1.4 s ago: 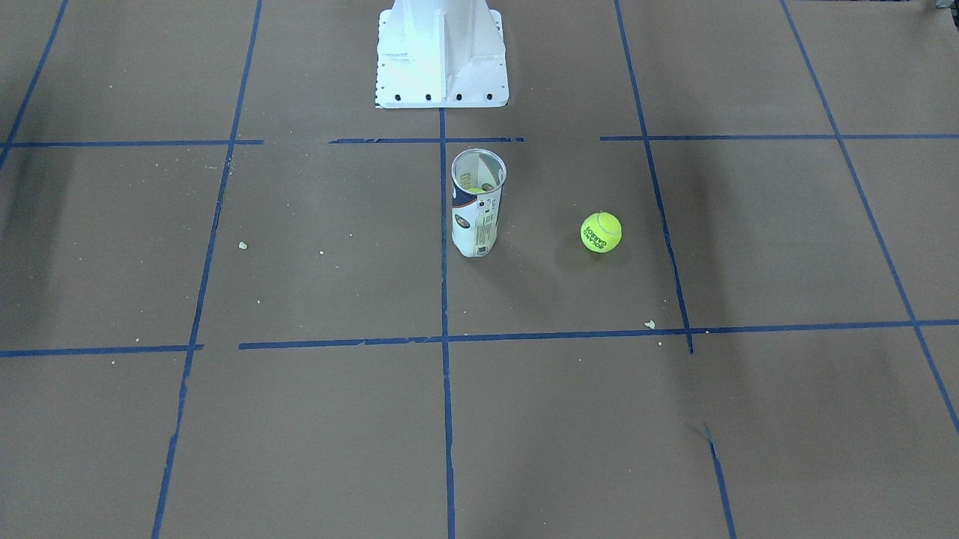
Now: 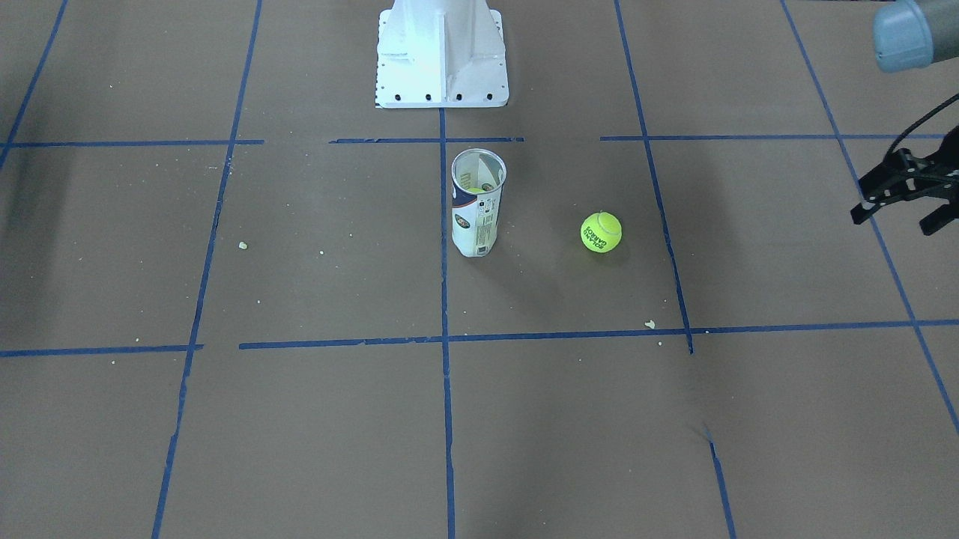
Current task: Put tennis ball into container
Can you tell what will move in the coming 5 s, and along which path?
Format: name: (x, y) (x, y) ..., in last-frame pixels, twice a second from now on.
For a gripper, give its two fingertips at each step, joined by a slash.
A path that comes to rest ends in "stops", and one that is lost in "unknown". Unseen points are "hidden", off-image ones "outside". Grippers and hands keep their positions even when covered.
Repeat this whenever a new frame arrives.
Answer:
yellow tennis ball: (601, 232) (601, 232) (601, 232) (601, 232) (601, 232) (601, 232) (600, 232) (599, 232) (603, 222) (618, 186) (612, 138)
robot's left gripper: (889, 230)/(825, 221) (741, 241)/(678, 237) (666, 238)/(610, 238) (645, 238)/(592, 240) (632, 240)/(581, 241) (628, 242)/(578, 242) (624, 241)/(575, 241) (621, 239)/(573, 239) (616, 235)/(581, 234) (650, 180)/(608, 182) (608, 113)/(561, 116)

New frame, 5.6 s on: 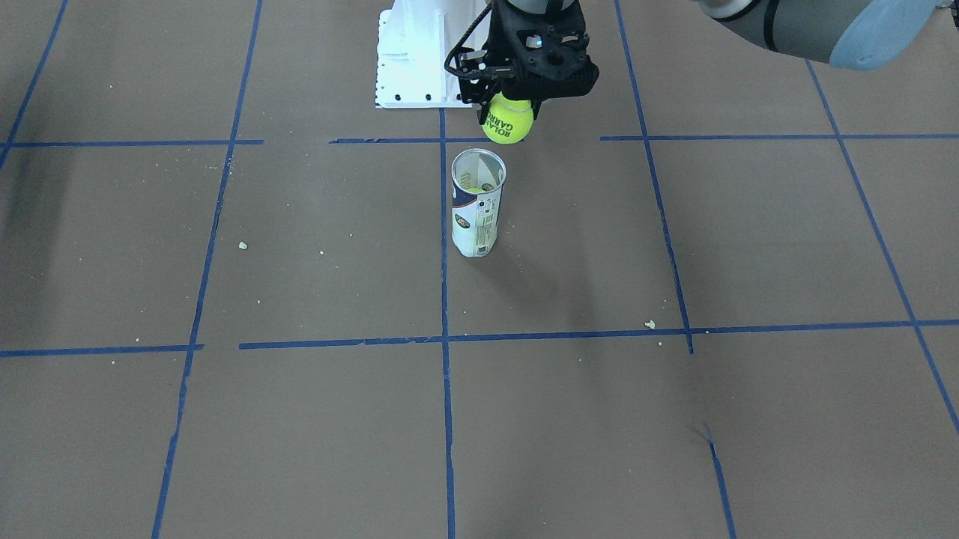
yellow tennis ball: (506, 118) (495, 144) (484, 167) (484, 165) (480, 175) stops
robot's left gripper: (512, 134)/(467, 138) (507, 163)/(463, 167) (503, 169)/(459, 174) (502, 166)/(459, 171) (506, 159)/(448, 165) (512, 149)/(447, 153) (582, 166)/(514, 160) (806, 238)/(732, 230) outside/(952, 230) outside outside

